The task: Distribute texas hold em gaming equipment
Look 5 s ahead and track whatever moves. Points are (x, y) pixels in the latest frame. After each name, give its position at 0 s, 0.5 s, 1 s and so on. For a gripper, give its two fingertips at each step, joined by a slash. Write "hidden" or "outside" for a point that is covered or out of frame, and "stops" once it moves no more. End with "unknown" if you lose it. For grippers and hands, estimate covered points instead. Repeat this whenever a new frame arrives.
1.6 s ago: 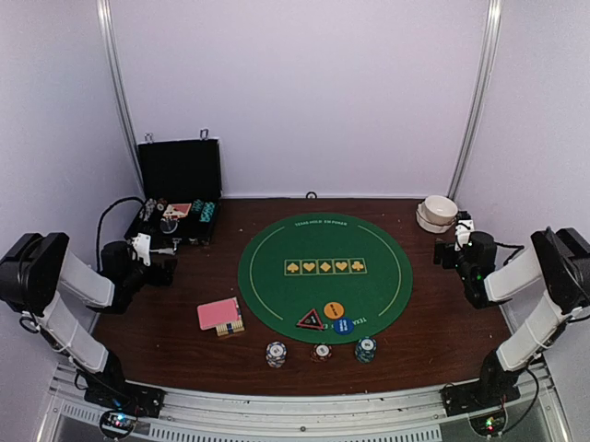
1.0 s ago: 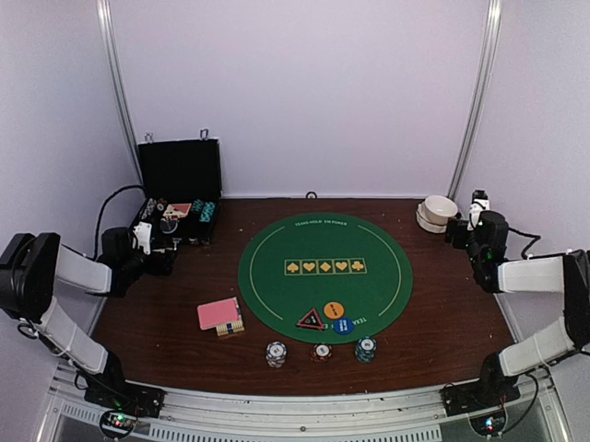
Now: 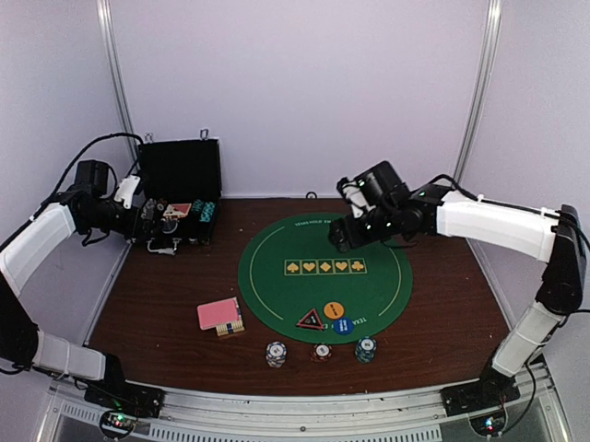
red and black triangular marker: (311, 320) (311, 320) (311, 320) (311, 320) (299, 310) (283, 295) (273, 285) (263, 275) stops
robot's left gripper: (136, 218)/(163, 226) (135, 227)/(161, 235) (137, 226)/(162, 233) (138, 224)/(163, 231) (138, 222)/(163, 229) (139, 223)/(163, 231) (142, 231)/(164, 239) (143, 241)/(165, 249) stops
robot's right gripper: (330, 239)/(360, 229) (302, 318)/(316, 305) (309, 330)/(322, 317) (313, 332)/(323, 322) (310, 326)/(316, 320) (290, 304)/(295, 301) (269, 281)/(274, 278) (280, 283)/(302, 270) (328, 311)/(353, 296) (328, 320)/(347, 309) (328, 318)/(339, 313)

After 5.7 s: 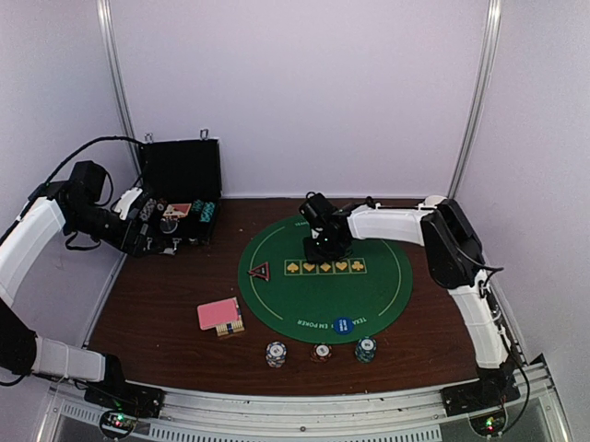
blue round button: (343, 326) (343, 326) (343, 326) hidden hidden hidden hidden hidden (364, 319) hidden hidden
robot's right gripper: (313, 258)/(323, 256) (313, 240)/(326, 238) (312, 278)/(336, 265) (330, 321)/(351, 307) (332, 329)/(353, 316) (343, 323)/(359, 314) (352, 319)/(367, 312) (353, 312)/(377, 298) (355, 342)/(381, 321) (353, 356)/(377, 338) (353, 355)/(372, 341)

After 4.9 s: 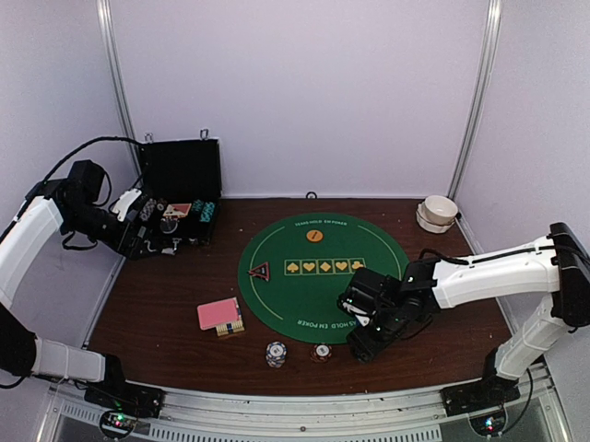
robot's right gripper: (353, 355)/(372, 341) (355, 353)/(369, 343) (358, 350)/(370, 340) (342, 289)/(356, 281) (328, 234)/(340, 231) (328, 233)/(339, 230) (327, 239)/(347, 234) (331, 224)/(359, 218) (340, 187)/(371, 190) (347, 271)/(383, 258) (354, 347)/(382, 331)

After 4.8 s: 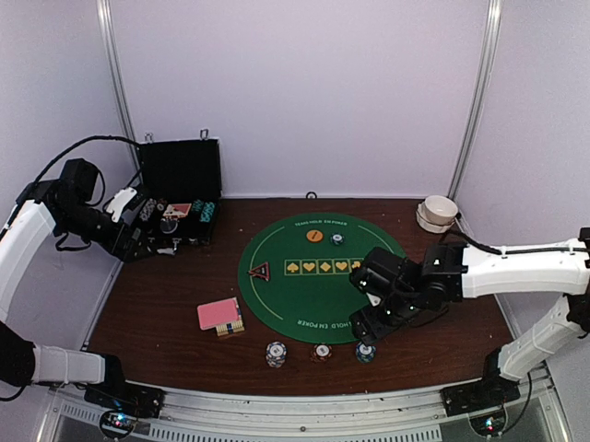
robot's right gripper: (354, 334)/(384, 317) (350, 355)/(374, 341) (352, 356)/(372, 344) (358, 355)/(378, 343) (351, 357)/(382, 334) (350, 363)/(380, 342) (352, 361)/(375, 345) (357, 359)/(375, 346) (358, 358)/(376, 345) stops

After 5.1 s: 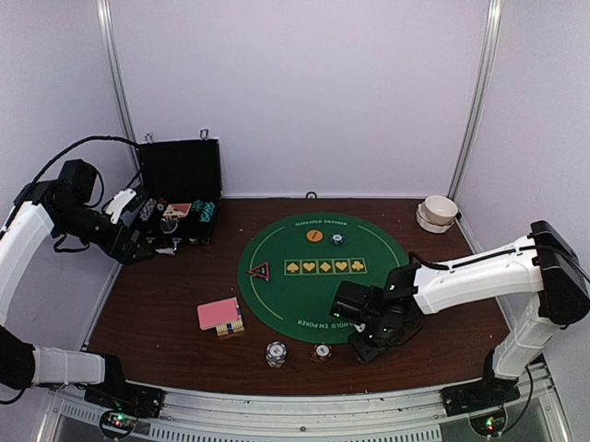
robot's right gripper: (361, 354)/(373, 345) (352, 333)/(365, 324) (294, 295)/(307, 288) (273, 289)/(285, 284) (271, 292)/(293, 280) (313, 279)/(342, 264) (362, 345)/(394, 327) (351, 354)/(379, 338) (352, 356)/(372, 344) (356, 355)/(370, 347) (357, 350)/(370, 343)

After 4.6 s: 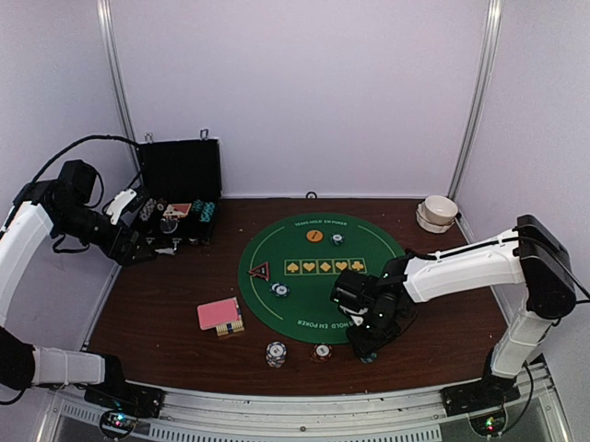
green poker chips: (366, 352) hidden hidden hidden (385, 313) stops
robot's right gripper: (357, 355)/(371, 347) (357, 349)/(371, 341) (370, 309)/(383, 304) (375, 311)/(389, 306) (373, 313)/(396, 305) (349, 312)/(374, 298) (311, 355)/(336, 333) (306, 358)/(328, 339) (309, 357)/(327, 340) (312, 355)/(325, 343) (317, 355)/(329, 344)

